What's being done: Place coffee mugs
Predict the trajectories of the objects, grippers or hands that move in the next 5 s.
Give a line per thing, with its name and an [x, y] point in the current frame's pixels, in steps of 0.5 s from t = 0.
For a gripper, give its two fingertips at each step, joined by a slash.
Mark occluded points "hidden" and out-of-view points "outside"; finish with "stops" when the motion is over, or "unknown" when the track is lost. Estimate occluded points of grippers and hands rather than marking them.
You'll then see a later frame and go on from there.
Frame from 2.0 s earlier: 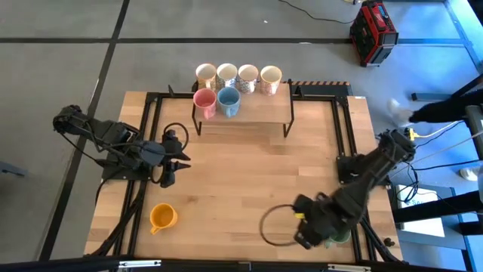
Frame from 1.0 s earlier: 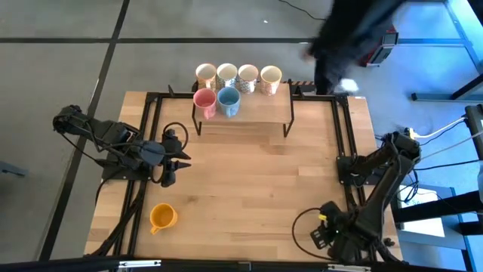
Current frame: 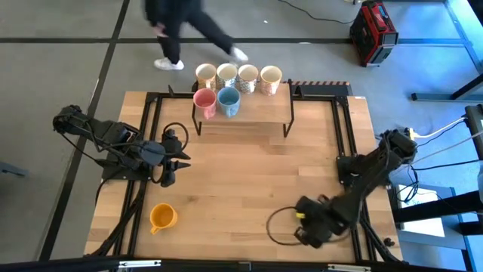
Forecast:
green mug: hidden hidden hidden [275, 172] [275, 172] [275, 172] [275, 172] [274, 172] [268, 172] [263, 172] [258, 169]
robot's right gripper: [304, 222]/[304, 222] [277, 191]/[278, 191] [269, 182]/[270, 181] [270, 183]/[274, 177] [282, 182]/[286, 175] [289, 183]/[293, 177] [286, 189]/[289, 181] [279, 193]/[281, 184] [267, 200]/[269, 192] [258, 193]/[260, 185] [250, 190]/[253, 182]

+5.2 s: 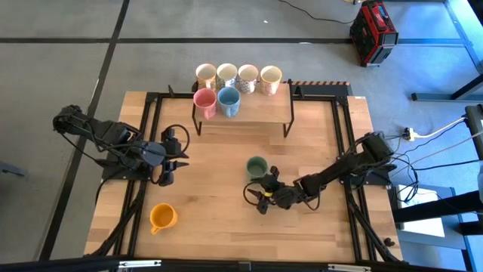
robot's left gripper: [188, 158]/[188, 164] [201, 159]/[201, 164] [227, 170]/[228, 175] [243, 180]/[243, 185] [248, 185]/[247, 190] [243, 186]/[243, 191] [236, 183]/[236, 188] [235, 178]/[235, 183] [238, 182]/[238, 187] [243, 183]/[242, 188] [243, 184]/[242, 189]

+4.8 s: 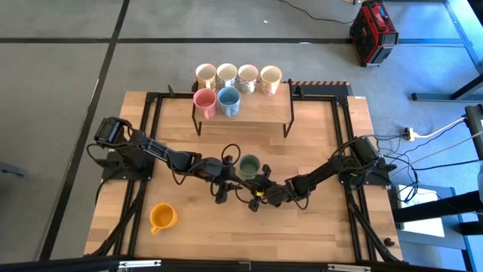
green mug: [250, 167] [246, 170] [246, 162] [248, 137] [249, 119] [250, 113] [250, 106] stops
robot's left gripper: [243, 184]/[242, 188] [234, 183]/[233, 188] [206, 165]/[205, 171] [201, 161]/[201, 166] [201, 157]/[202, 162] stops
robot's right gripper: [241, 183]/[241, 182] [239, 186]/[239, 186] [239, 179]/[239, 179] [243, 152]/[243, 152] [247, 133]/[247, 133] [250, 123]/[250, 123] [249, 121]/[249, 121] [248, 121]/[248, 120] [248, 122]/[249, 116] [253, 123]/[254, 117] [259, 150]/[258, 145]

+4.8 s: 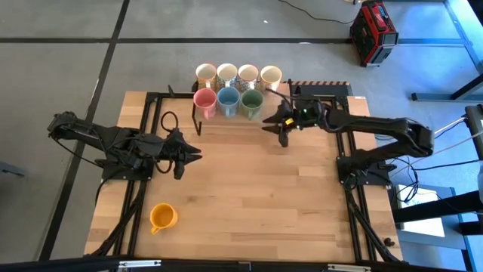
yellow mug: [163, 218] [163, 218] [163, 218] [163, 217] [173, 207] [197, 186] [209, 174] stops
robot's left gripper: [201, 152]/[202, 157] [196, 176]/[196, 181] [166, 205]/[165, 210] [165, 202]/[164, 208] [175, 200]/[175, 201] [198, 173]/[198, 174] [207, 164]/[207, 165] [208, 163]/[210, 167] [196, 159]/[198, 163] [194, 154]/[196, 159] [194, 154]/[195, 159]
robot's right gripper: [262, 129]/[262, 123] [252, 179]/[251, 172] [252, 205]/[253, 199] [252, 203]/[253, 197] [252, 202]/[253, 196] [244, 194]/[248, 183] [226, 197]/[227, 186] [219, 199]/[221, 189] [217, 197]/[220, 187] [208, 198]/[211, 188] [208, 193]/[208, 192]

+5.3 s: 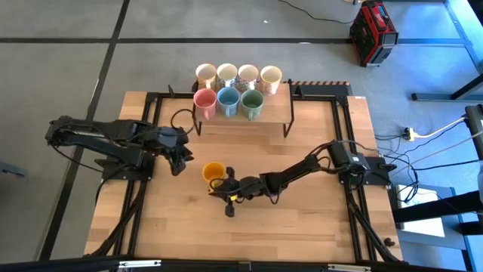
yellow mug: [214, 175] [229, 159] [250, 141] [267, 123] [276, 110] [280, 106] stops
robot's left gripper: [192, 155]/[194, 159] [185, 150]/[186, 155] [185, 151]/[186, 156] [186, 150]/[187, 154] [187, 147]/[187, 152] [187, 145]/[188, 150] stops
robot's right gripper: [208, 193]/[208, 193] [220, 180]/[220, 179] [245, 160]/[245, 160] [261, 141]/[261, 141] [267, 124]/[267, 123] [272, 123]/[272, 123] [272, 122]/[272, 121] [270, 121]/[270, 121] [271, 122]/[271, 120] [272, 125]/[273, 118] [277, 126]/[278, 119]

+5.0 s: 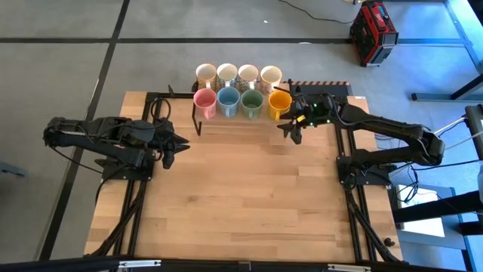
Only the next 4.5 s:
robot's left gripper: [189, 142]/[190, 147] [191, 144]/[192, 148] [196, 155]/[196, 156] [195, 161]/[195, 161] [189, 154]/[189, 154] [190, 160]/[190, 160] stops
robot's right gripper: [277, 126]/[278, 119] [295, 133]/[296, 127] [289, 142]/[289, 139] [298, 159]/[296, 155] [312, 157]/[311, 154] [304, 159]/[304, 156] stops

